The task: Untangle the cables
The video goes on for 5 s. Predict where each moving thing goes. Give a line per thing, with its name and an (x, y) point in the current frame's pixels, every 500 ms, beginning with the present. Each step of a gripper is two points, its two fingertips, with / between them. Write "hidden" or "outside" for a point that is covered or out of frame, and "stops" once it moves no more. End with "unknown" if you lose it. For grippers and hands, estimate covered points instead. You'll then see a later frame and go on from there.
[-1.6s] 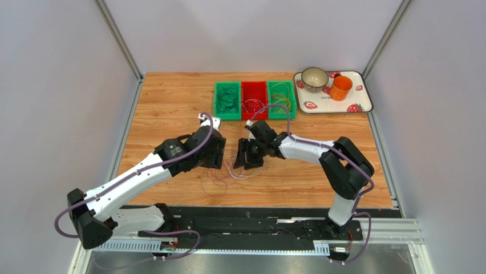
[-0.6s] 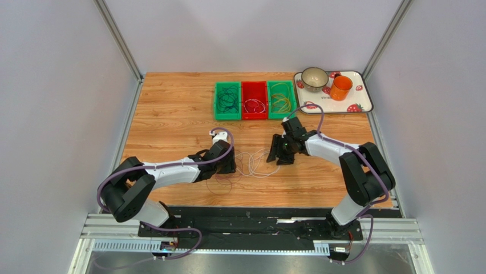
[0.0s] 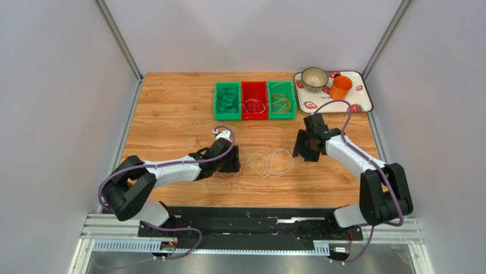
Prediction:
robot's left gripper: (228, 165)/(240, 165) (238, 166)/(251, 168) (231, 168)/(244, 171) (242, 172)/(242, 173) (247, 174)/(247, 174) (241, 164)/(241, 164) (217, 166)/(235, 168) (212, 169)/(227, 169) (227, 163)/(236, 163) (235, 163)/(237, 163) (236, 166)/(236, 166)
robot's right gripper: (294, 156)/(304, 159) (293, 150)/(303, 154) (292, 151)/(302, 154) (292, 151)/(302, 154) (282, 148)/(292, 152) (262, 156)/(270, 160) (251, 170)/(262, 173) (249, 172)/(260, 176) (246, 172)/(257, 175) (240, 169)/(246, 172) (238, 171)/(242, 173)

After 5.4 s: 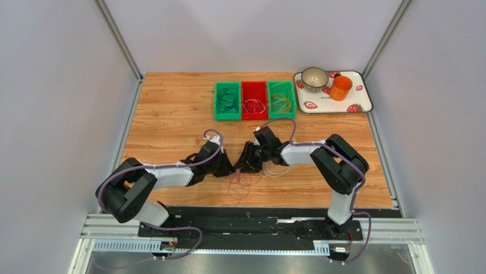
red cable: (238, 184) (242, 185) (245, 183) (247, 180) (249, 176) (247, 175) (245, 175) (236, 165) (235, 140) (244, 105) (255, 76)
robot's left gripper: (235, 171)/(235, 171) (234, 173)/(234, 173) (234, 178)/(234, 178) (213, 171)/(225, 171) (211, 179)/(223, 178) (209, 176)/(221, 176) (203, 170)/(216, 170) (179, 151)/(196, 152) (173, 152)/(190, 153) stops
robot's right gripper: (234, 168)/(240, 172) (234, 169)/(238, 171) (233, 169)/(233, 169) (234, 165)/(246, 167) (241, 175)/(256, 174) (240, 173)/(247, 172) (243, 172)/(243, 172) (233, 151)/(233, 151) (235, 126)/(235, 126) (247, 85)/(247, 85) (267, 59)/(267, 59)

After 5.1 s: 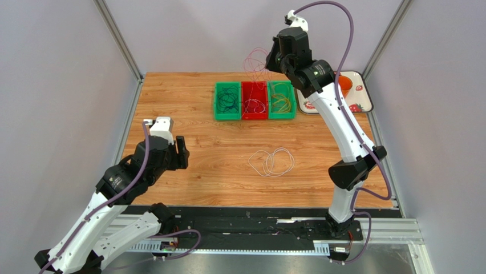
red cable: (257, 74) (275, 65) (287, 59) (289, 63) (285, 70) (280, 90) (280, 94) (280, 91) (280, 93) stops
robot's right gripper: (270, 58)/(270, 58) (287, 52)/(287, 52) (299, 45)/(299, 45) (301, 51)/(301, 51) (295, 60)/(295, 60) (288, 81)/(288, 81) (293, 81)/(293, 81) (287, 75)/(287, 75) (276, 72)/(276, 72) (287, 83)/(287, 83) (293, 87)/(293, 87)

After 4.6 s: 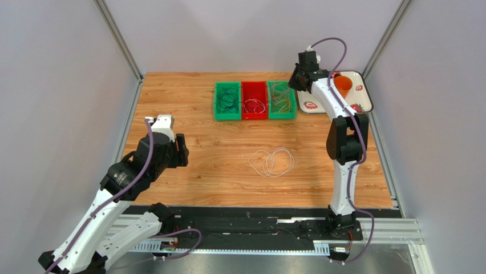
robot's left gripper: (172, 151)/(188, 151) (172, 151)/(188, 151) (172, 151)/(188, 151) (172, 151)/(188, 151) (172, 151)/(187, 151) (172, 151)/(188, 151) (172, 151)/(188, 151) (172, 151)/(189, 151) (182, 150)/(203, 152) (224, 151)/(241, 154) (256, 152)/(269, 156)
robot's right gripper: (291, 86)/(291, 86) (290, 86)/(290, 86) (286, 96)/(286, 96) (284, 90)/(291, 92) (284, 90)/(285, 90) (280, 102)/(280, 102) (280, 106)/(281, 106) (287, 85)/(291, 87) (293, 114)/(300, 116) (298, 151)/(306, 154) (299, 151)/(307, 154)

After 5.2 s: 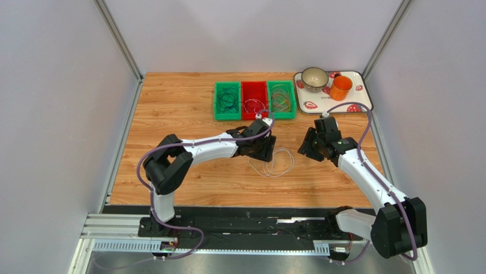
white cable: (271, 162) (271, 162) (271, 162) (266, 159) (260, 160) (251, 151) (241, 142) (229, 139) (210, 136) (216, 150) (219, 163)
robot's left gripper: (260, 155)/(272, 159) (265, 158)/(273, 160) (269, 158)/(269, 158) (269, 138)/(269, 138) (259, 122)/(259, 122) (250, 93)/(250, 93) (233, 73)/(233, 73) (219, 58)/(219, 58) (180, 43)/(180, 43) (209, 94)/(209, 94) (205, 135)/(205, 135)
robot's right gripper: (299, 151)/(307, 155) (296, 152)/(304, 155) (296, 152)/(304, 155) (293, 150)/(300, 153) (273, 148)/(282, 150) (254, 160)/(263, 161) (239, 175)/(247, 175) (236, 179)/(239, 179) (239, 174)/(239, 174) (251, 153)/(257, 153) (249, 157)/(256, 157)

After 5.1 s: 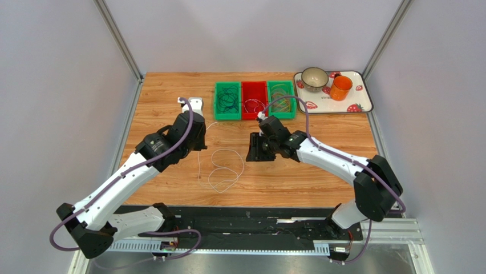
white cable: (219, 165) (219, 169) (219, 170) (220, 172) (226, 176) (232, 169) (234, 171) (234, 172) (234, 172) (233, 173) (233, 164)
robot's left gripper: (201, 137)/(201, 137) (198, 147)/(198, 147) (196, 151)/(196, 151) (196, 152)/(196, 152) (192, 155)/(205, 154) (183, 151)/(202, 150) (178, 151)/(198, 152) stops
robot's right gripper: (247, 160)/(255, 160) (237, 166)/(248, 165) (233, 174)/(245, 172) (242, 174)/(245, 173) (244, 174)/(244, 174) (247, 154)/(247, 154) (238, 151)/(261, 146) (241, 169)/(262, 165) (248, 177)/(263, 175) (252, 179)/(252, 179) (254, 165)/(254, 165)

